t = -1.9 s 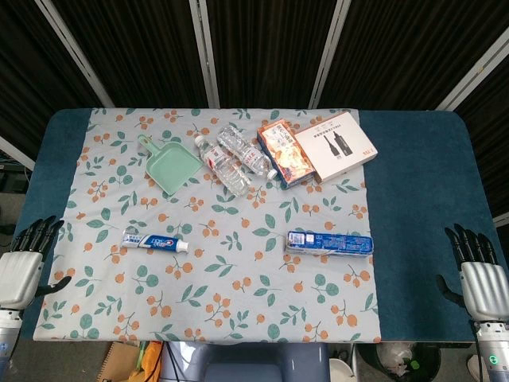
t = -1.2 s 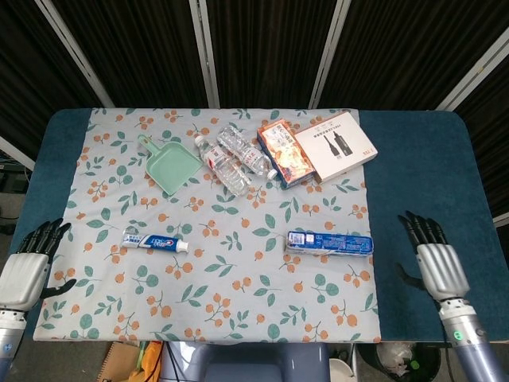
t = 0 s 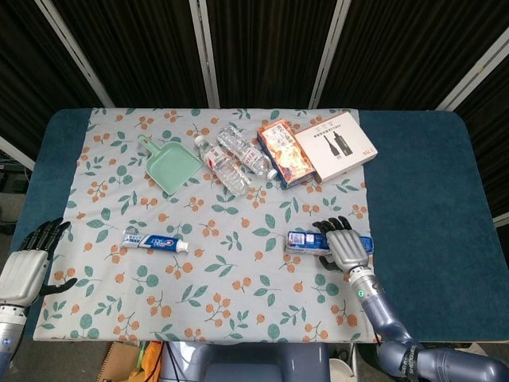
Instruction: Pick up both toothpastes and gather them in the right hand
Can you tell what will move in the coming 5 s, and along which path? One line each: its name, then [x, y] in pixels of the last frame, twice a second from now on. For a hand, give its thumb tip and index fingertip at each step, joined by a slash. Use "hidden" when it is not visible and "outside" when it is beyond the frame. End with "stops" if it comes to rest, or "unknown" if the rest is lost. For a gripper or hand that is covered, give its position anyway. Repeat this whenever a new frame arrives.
blue and white toothpaste tube: [155, 242] [155, 242] [155, 242] [155, 242] [156, 243] [156, 243] [156, 243] [158, 243] [183, 208] [234, 186] [257, 178]
blue toothpaste box: [329, 244] [327, 251] [333, 248] [348, 249] [355, 243] [357, 243] [358, 241] [361, 238] [352, 227] [334, 214] [338, 212]
left hand: [77, 279]/[70, 222] [78, 280]/[72, 223] [79, 279]/[76, 231] [106, 247]/[110, 213] [132, 236]/[141, 216] [140, 242]/[148, 218] [141, 252]/[149, 224] [146, 248]/[150, 233] [169, 212]/[175, 197] [220, 182]/[230, 165] [244, 172]/[258, 154]
right hand: [321, 256]/[313, 224] [321, 258]/[320, 235] [328, 257]/[327, 234] [344, 258]/[344, 233] [351, 251]/[352, 227] [352, 252]/[354, 227] [353, 250]/[355, 225] [356, 247]/[360, 222] [349, 238]/[352, 212] [330, 225]/[333, 198] [331, 222]/[335, 194]

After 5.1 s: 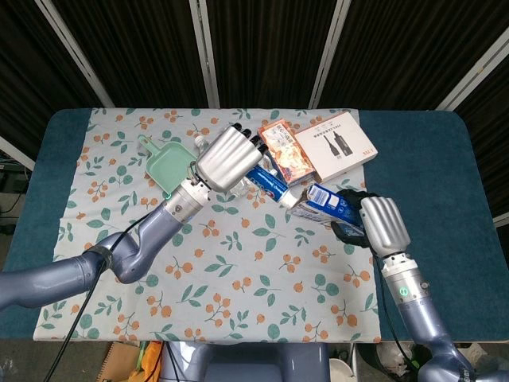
blue and white toothpaste tube: [260, 177] [256, 174] [263, 173] [278, 172] [293, 177] [311, 183] [328, 189] [344, 181] [365, 163] [402, 157] [464, 165]
blue toothpaste box: [340, 213] [343, 215] [344, 216] [347, 216] [347, 216] [352, 214] [359, 213] [367, 207] [380, 201] [402, 199] [437, 196]
left hand: [247, 171]/[262, 153] [243, 169]/[259, 150] [251, 169]/[270, 153] [266, 169]/[286, 154] [284, 175]/[304, 160] [307, 187]/[328, 179] [326, 195]/[347, 193] [344, 189]/[384, 190] [367, 153]/[400, 193] [293, 162]/[330, 190] [150, 197]/[168, 163]
right hand: [332, 222]/[337, 194] [335, 225]/[340, 197] [335, 226]/[341, 198] [338, 227]/[344, 198] [338, 227]/[344, 198] [342, 224]/[349, 196] [347, 222]/[356, 194] [356, 218]/[370, 190] [374, 214]/[395, 185] [394, 201]/[424, 184] [428, 201]/[461, 197]

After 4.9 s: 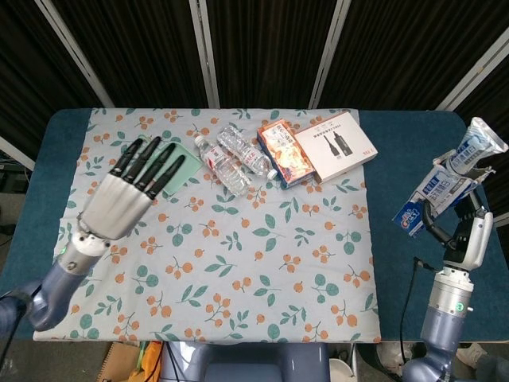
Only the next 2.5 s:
blue and white toothpaste tube: [459, 162] [482, 180] [480, 193] [463, 194] [435, 205] [398, 220]
blue toothpaste box: [437, 196] [441, 197] [438, 199] [435, 200] [425, 209] [396, 222]
left hand: [163, 187]/[184, 156] [97, 235]/[105, 193] [95, 253]/[103, 210] [94, 252]/[101, 209] stops
right hand: [426, 201]/[460, 196] [433, 201]/[465, 200] [434, 203]/[466, 206] [429, 204]/[462, 206] [418, 209]/[452, 209] [387, 224]/[417, 210]

